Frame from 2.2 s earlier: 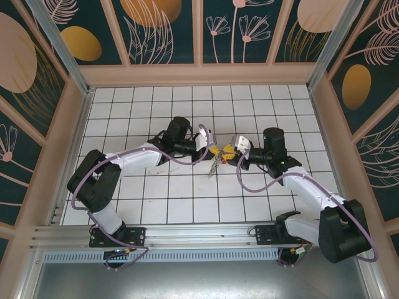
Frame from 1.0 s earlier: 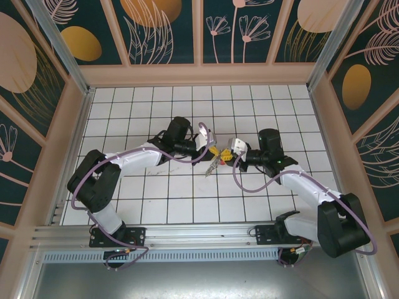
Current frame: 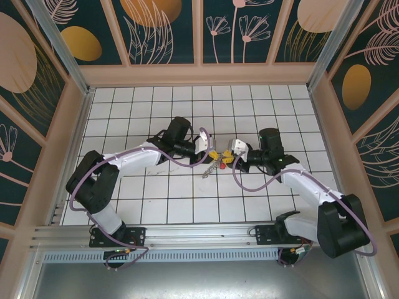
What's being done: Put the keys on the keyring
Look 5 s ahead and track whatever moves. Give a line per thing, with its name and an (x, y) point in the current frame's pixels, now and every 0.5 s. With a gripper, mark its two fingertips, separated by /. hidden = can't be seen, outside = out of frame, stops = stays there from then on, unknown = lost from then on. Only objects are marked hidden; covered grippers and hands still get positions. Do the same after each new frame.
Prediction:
key with red tag: (223, 165) (222, 165) (222, 166) (221, 166) (221, 166) (222, 166) (221, 165) (220, 166) (219, 170) stops
robot's left gripper: (217, 157)/(217, 157) (217, 158)/(217, 158) (217, 157)/(217, 158) (217, 158)/(217, 158) (217, 157)/(217, 158) (217, 158)/(217, 158) (217, 157)/(217, 158) (213, 157)/(214, 164) (212, 162)/(212, 167) (214, 164)/(214, 167) (215, 165)/(214, 166)
robot's right gripper: (223, 160)/(224, 155) (220, 159)/(220, 158) (219, 160)/(220, 157) (219, 160)/(220, 157) (220, 159)/(220, 158) (220, 159)/(220, 157) (219, 158)/(219, 158) (216, 164)/(216, 163) stops

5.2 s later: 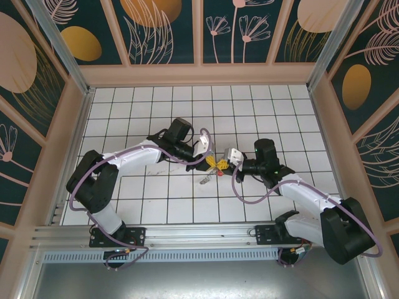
metal plate with keyrings: (209, 174) (209, 174) (209, 174) (209, 173) (213, 170) (218, 172) (222, 175) (224, 170) (225, 169) stops
key with red tag: (219, 172) (220, 172) (221, 171) (220, 172) (221, 167) (222, 164) hidden hidden hidden hidden hidden
robot's left gripper: (215, 165)/(215, 166) (216, 165)/(216, 166) (215, 165)/(215, 166) (216, 165)/(216, 165) (216, 161)/(216, 161) (220, 161)/(220, 161) (224, 164)/(224, 164) (225, 158)/(225, 159) stops
robot's right gripper: (218, 166)/(218, 166) (218, 165)/(218, 165) (218, 165)/(218, 165) (218, 165)/(218, 164) (227, 157)/(231, 150) (272, 134)/(274, 134) (259, 141)/(263, 142) (260, 146)/(265, 147) (258, 147)/(263, 148) (260, 148)/(263, 148) (262, 148)/(262, 148)

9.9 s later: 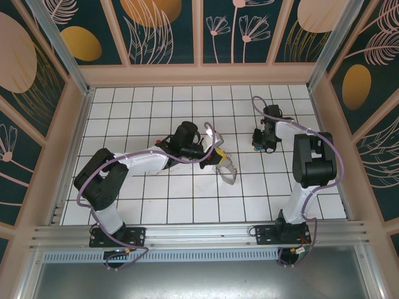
metal plate with keyrings: (226, 168) (226, 168) (224, 169) (217, 176) (216, 175) (217, 174) (218, 173) (218, 173) (218, 173) (220, 171) (222, 170)
key with blue tag: (259, 147) (259, 147) hidden (241, 141) hidden hidden (243, 154) (243, 154) (243, 154) (241, 151) (236, 150)
robot's left gripper: (225, 157)/(225, 157) (225, 157)/(225, 157) (223, 157)/(223, 157) (217, 164)/(217, 164) (215, 163)/(215, 164) (216, 161)/(216, 162) (216, 162)/(216, 162) (216, 162)/(216, 162) (216, 162)/(216, 163) (217, 161)/(217, 161) (220, 159)/(220, 159)
robot's right gripper: (256, 145)/(258, 145) (257, 145)/(257, 145) (250, 132)/(250, 132) (239, 145)/(239, 145) (237, 150)/(237, 150) (238, 150)/(239, 150) (238, 151)/(240, 151) (239, 151)/(240, 151) (239, 152)/(240, 151) (239, 147)/(239, 146) (237, 147)/(237, 147)

